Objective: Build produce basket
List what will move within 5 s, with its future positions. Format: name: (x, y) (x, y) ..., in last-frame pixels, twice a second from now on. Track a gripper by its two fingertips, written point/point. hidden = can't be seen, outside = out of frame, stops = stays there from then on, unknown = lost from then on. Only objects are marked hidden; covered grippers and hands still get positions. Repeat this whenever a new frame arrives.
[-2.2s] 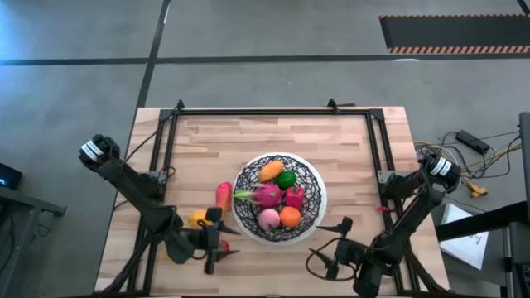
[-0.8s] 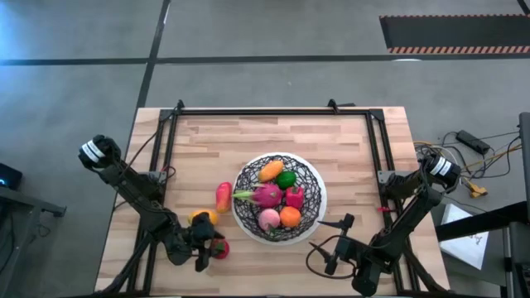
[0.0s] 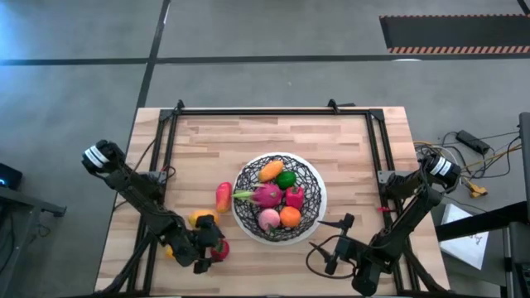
red tomato: (219, 249) (219, 252) (229, 262) (273, 230) (287, 224) stops
robot's left gripper: (224, 239)/(222, 261) (226, 244)/(223, 266) (232, 254)/(228, 271) (280, 216)/(278, 235) (293, 216)/(291, 232) (290, 215)/(288, 234) (291, 213)/(286, 233) (266, 212)/(261, 235) (209, 214)/(214, 237) (199, 207)/(206, 226) (203, 206)/(211, 223)
robot's right gripper: (310, 242)/(317, 223) (310, 241)/(317, 222) (316, 255)/(321, 235) (320, 262)/(325, 241) stops

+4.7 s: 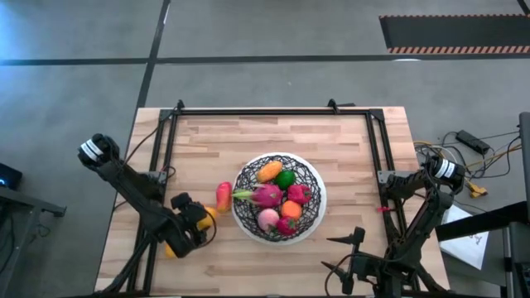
yellow lemon: (204, 217) (204, 217) (220, 238) (261, 217) (280, 200) (285, 194) (283, 195) (281, 197) stops
robot's left gripper: (201, 208)/(209, 226) (205, 209)/(211, 224) (226, 228)/(226, 248) (267, 207)/(266, 228) (291, 187)/(295, 204) (289, 183)/(295, 200) (278, 183)/(283, 202) (274, 183)/(278, 205) (247, 191)/(252, 215) (191, 222)/(202, 242) (170, 235)/(185, 250)
robot's right gripper: (322, 261)/(326, 240) (322, 261)/(326, 240) (322, 260)/(327, 239) (322, 260)/(327, 239) (322, 260)/(327, 239) (319, 256)/(325, 235) (319, 255)/(325, 234) (318, 254)/(324, 234) (297, 250)/(300, 229) stops

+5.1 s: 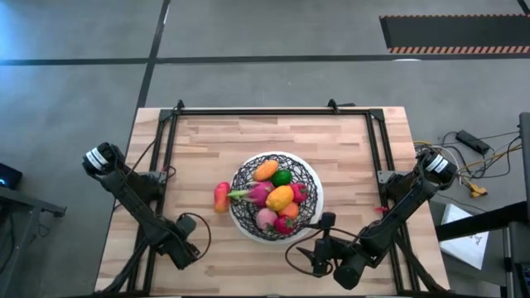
small yellow-orange fruit: hidden hidden (200, 253) (244, 239) (257, 217) (254, 210) stops
robot's left gripper: (172, 237)/(186, 251) (167, 241)/(178, 250) (186, 248)/(192, 256) (253, 247)/(250, 260) (261, 208)/(263, 220) (257, 204)/(259, 216) (255, 204)/(258, 218) (255, 203)/(257, 220) (208, 202)/(215, 216) (207, 191)/(219, 201) (210, 188)/(225, 200)
robot's right gripper: (297, 246)/(300, 226) (296, 246)/(300, 226) (306, 261)/(308, 239) stops

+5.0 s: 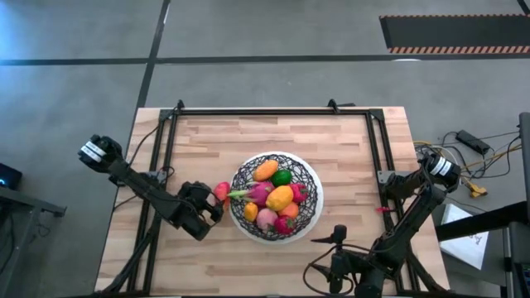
red tomato: (284, 224) (284, 224) (286, 225) (300, 227) stops
yellow lemon: (280, 198) (280, 198) (281, 198) (291, 202) (291, 202) (291, 202) (291, 202) (291, 202) (291, 202) (278, 205) (289, 200)
small yellow-orange fruit: (251, 211) (251, 211) (252, 212) (263, 220) stops
red-yellow mango: (221, 197) (217, 193) (215, 190) (225, 192) (256, 217) (274, 228) (274, 228) (280, 226) (319, 214) (298, 219) (288, 221)
robot's left gripper: (210, 188)/(225, 200) (205, 187)/(219, 198) (204, 192)/(212, 200) (214, 190)/(221, 200) (250, 207)/(251, 223) (271, 217)/(272, 232) (272, 216)/(272, 231) (270, 213)/(270, 231) (257, 193)/(262, 213) (256, 196)/(261, 216) (270, 214)/(272, 231)
robot's right gripper: (309, 263)/(311, 242) (309, 263)/(311, 242) (311, 266)/(313, 245) (322, 274)/(323, 252) (311, 255)/(316, 234) (290, 245)/(294, 223) (279, 241)/(279, 220) (282, 235)/(283, 221) (318, 212)/(321, 198) (299, 223)/(296, 208) (297, 226)/(294, 210)

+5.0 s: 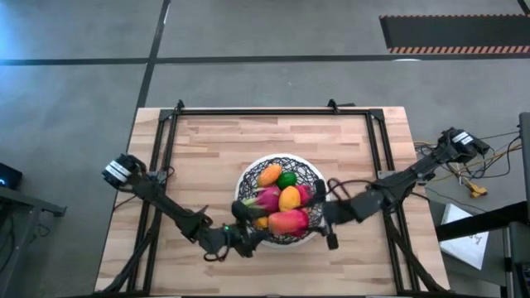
red-yellow mango: (288, 221) (293, 217) (298, 213) (299, 212) (293, 215) (296, 209) (299, 205) (301, 209) (303, 209) (305, 209) (308, 207)
robot's left gripper: (270, 214)/(272, 231) (279, 209)/(286, 222) (284, 206)/(291, 218) (288, 206)/(293, 216) (283, 210)/(284, 221) (291, 196)/(289, 207) (296, 195)/(294, 206) (296, 203)/(292, 214) (300, 201)/(292, 219) (273, 193)/(275, 212) (252, 194)/(258, 211)
robot's right gripper: (297, 226)/(294, 210) (308, 210)/(306, 195) (308, 215)/(305, 201) (309, 216)/(305, 200) (317, 198)/(319, 181) (317, 199)/(320, 183) (315, 207)/(318, 196) (312, 216)/(314, 208) (320, 211)/(322, 205) (296, 212)/(296, 207) (302, 205)/(302, 202)

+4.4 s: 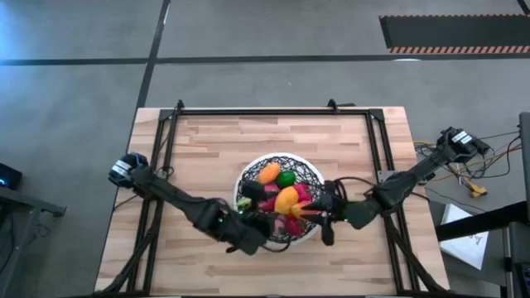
red tomato: (295, 226) (299, 224) (304, 222) (308, 220) (305, 218) (291, 207) (275, 191) stops
yellow lemon: (287, 199) (289, 199) (292, 198) (295, 198) (293, 196) (279, 184) (261, 170) stops
small yellow-orange fruit: hidden hidden hidden (271, 219) (268, 218) (254, 207) (237, 195) stops
red-yellow mango: (304, 209) (308, 207) (311, 206) (315, 204) (312, 201) (298, 189) (280, 173) stops
black wire basket with white plate: (281, 199) (283, 199) (285, 198) (287, 197) (285, 195) (269, 186) (253, 174) stops
red bell pepper: (300, 194) (302, 192) (304, 190) (306, 188) (304, 186) (289, 175) (271, 161) stops
robot's left gripper: (278, 190)/(279, 209) (255, 194)/(261, 211) (235, 189)/(244, 206) (223, 201)/(231, 217) (220, 203)/(226, 221) (217, 203)/(222, 223) (221, 209)/(226, 228) (221, 207)/(228, 226) (253, 224)/(253, 246) (255, 197)/(255, 203) (231, 171)/(231, 171)
robot's right gripper: (302, 214)/(303, 208) (297, 207)/(298, 204) (309, 199)/(310, 196) (335, 209)/(336, 206) (330, 227)/(331, 224) (300, 212)/(301, 210) (284, 190)/(286, 188) (303, 192)/(304, 189) (328, 230)/(327, 227) (333, 212)/(331, 210) (338, 201)/(336, 199)

